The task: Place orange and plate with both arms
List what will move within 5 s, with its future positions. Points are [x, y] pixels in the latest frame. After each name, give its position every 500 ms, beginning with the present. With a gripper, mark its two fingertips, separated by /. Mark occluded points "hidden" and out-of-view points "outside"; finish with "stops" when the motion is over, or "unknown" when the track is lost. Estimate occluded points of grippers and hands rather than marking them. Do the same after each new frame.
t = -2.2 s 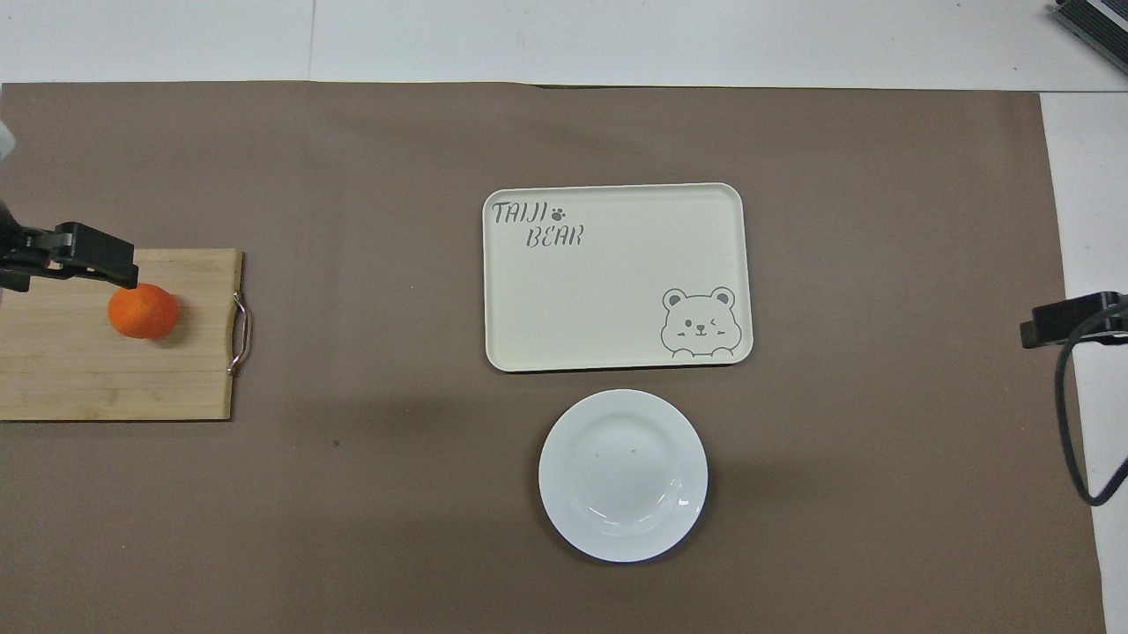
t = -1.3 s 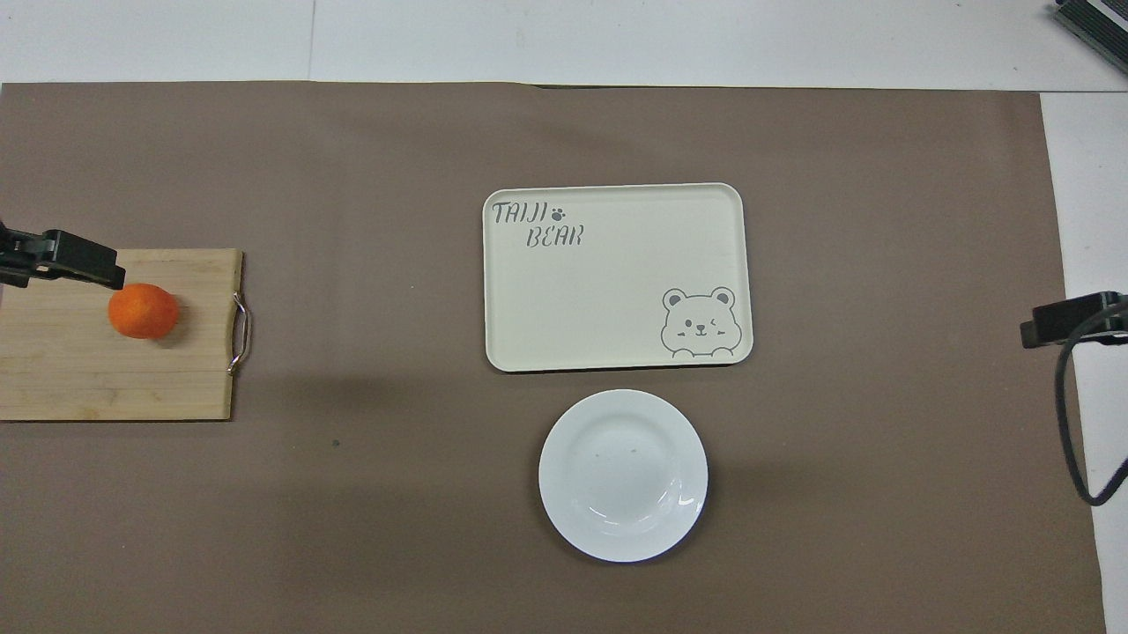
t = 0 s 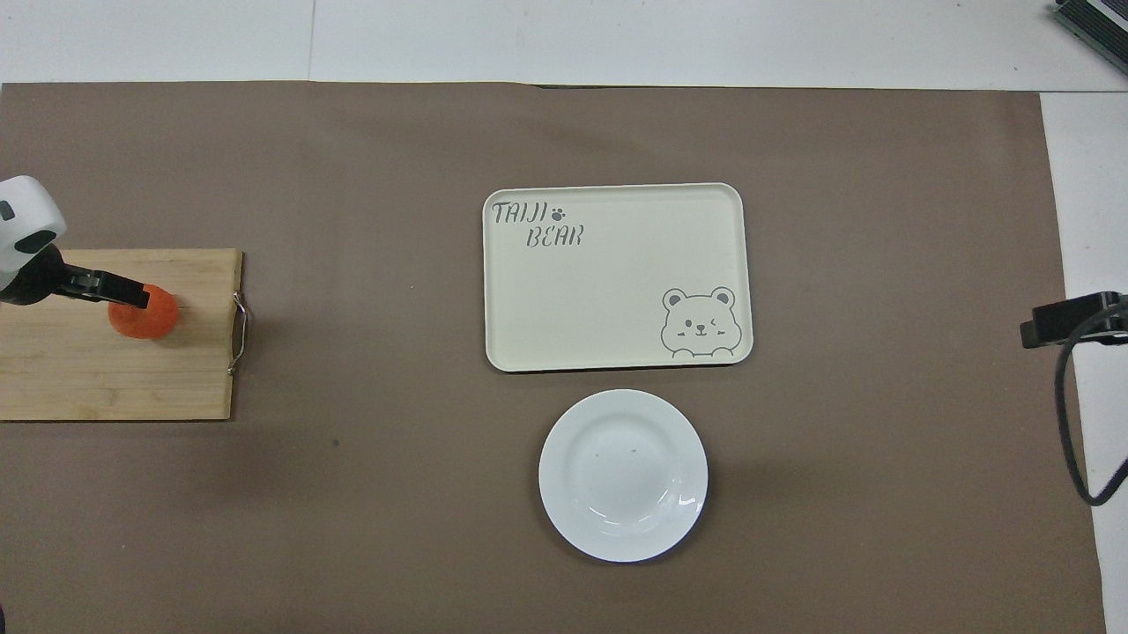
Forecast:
orange: [143, 312] [143, 312] [143, 312] [131, 295] [114, 275] [145, 273] [241, 282] [355, 314] [428, 345] hidden hidden
robot's left gripper: [138, 297]/[72, 289] [164, 304]/[102, 297] [170, 314]/[123, 307] [155, 291]/[104, 285] [146, 276]/[86, 278] [202, 271]/[134, 276] [322, 288]/[255, 292] [444, 329]/[381, 336] [533, 385]/[476, 392] [585, 422]/[532, 430] [638, 443]/[577, 456]

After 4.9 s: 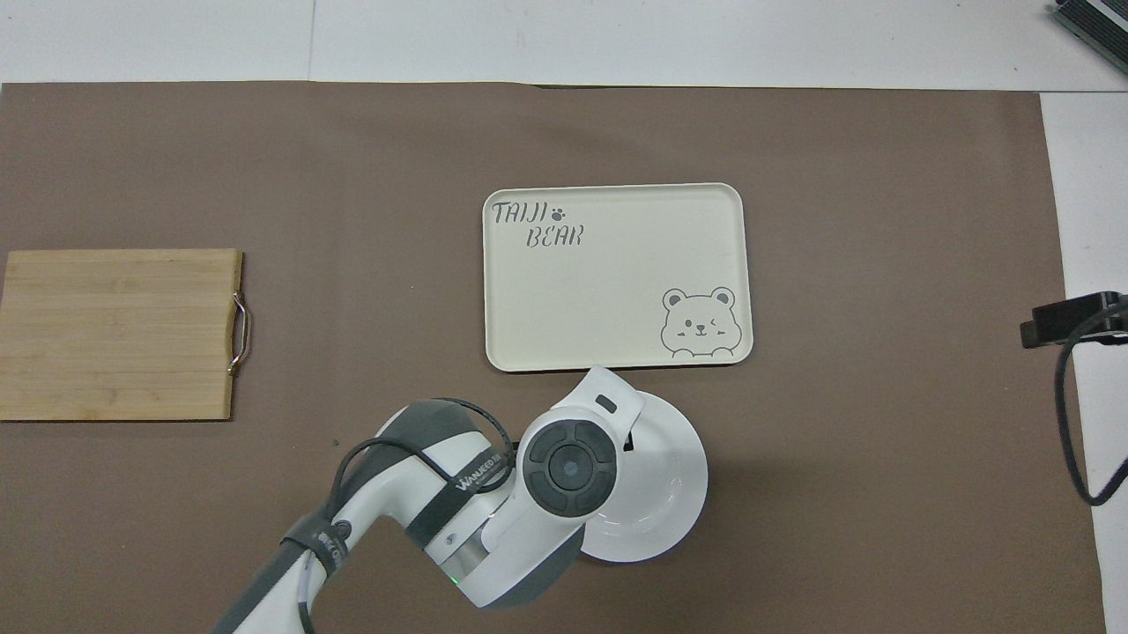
robot's left gripper: [633, 448]/[580, 459] [607, 389]/[542, 409] [483, 304]/[410, 319] [388, 279]/[311, 288] [290, 252]/[207, 261] [271, 248]/[186, 257] [186, 260]/[98, 264] [99, 309]/outside stops
robot's right gripper: outside/[1033, 335] outside/[1033, 335] outside/[1026, 337] [1050, 342]/[960, 344] [880, 365]/[824, 363] [765, 403]/[729, 402] [732, 442]/[705, 443] [704, 462]/[679, 460] [697, 472]/[673, 467] [683, 471]/[669, 469] [676, 467]/[675, 467]

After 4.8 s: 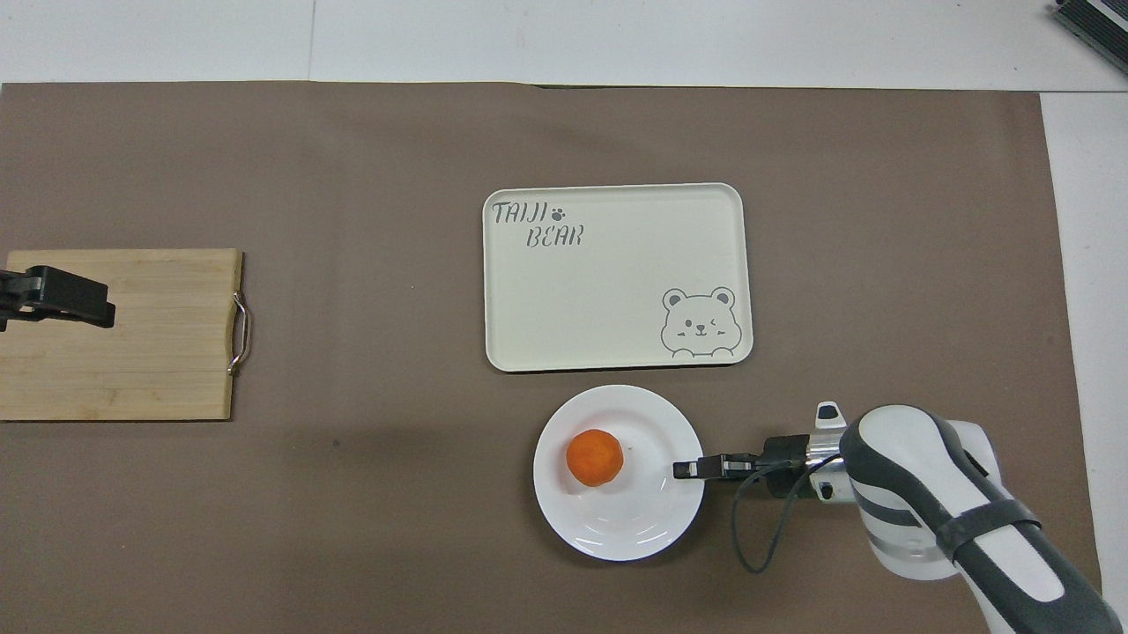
orange: [594, 458] [599, 445] [594, 369] [585, 291] [578, 224] [583, 248] [586, 257] stops
white plate: [619, 472] [619, 468] [618, 392] [606, 319] [599, 254] [604, 274] [607, 281] stops
robot's right gripper: [676, 469]/[675, 469] [670, 441]/[669, 441] [677, 370]/[676, 370] [662, 276]/[661, 275] [654, 260]/[653, 260] [659, 280]/[658, 279] [673, 285]/[663, 280] [731, 270]/[693, 260] [818, 256]/[759, 245] [919, 283]/[850, 273] [1026, 286]/[945, 275]

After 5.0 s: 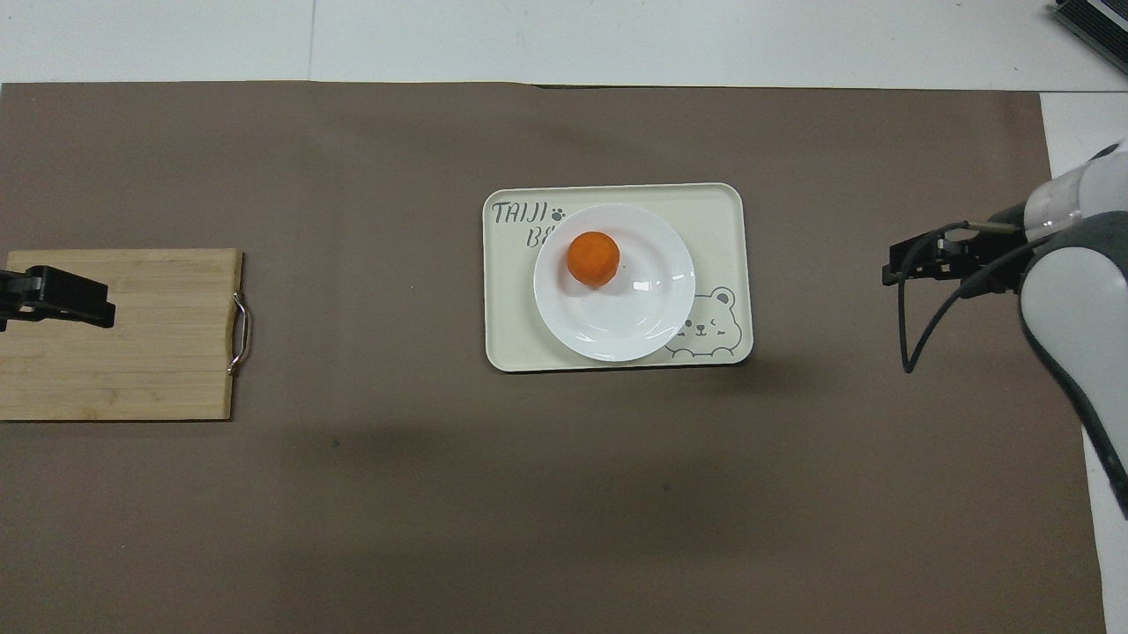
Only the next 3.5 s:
robot's right gripper: [1020, 287]/[940, 275] [1095, 308]/[1001, 297] outside/[1048, 315] outside/[1025, 326] [1126, 330]/[1022, 330] [1126, 330]/[1022, 330] outside/[1028, 322] outside/[1030, 321]

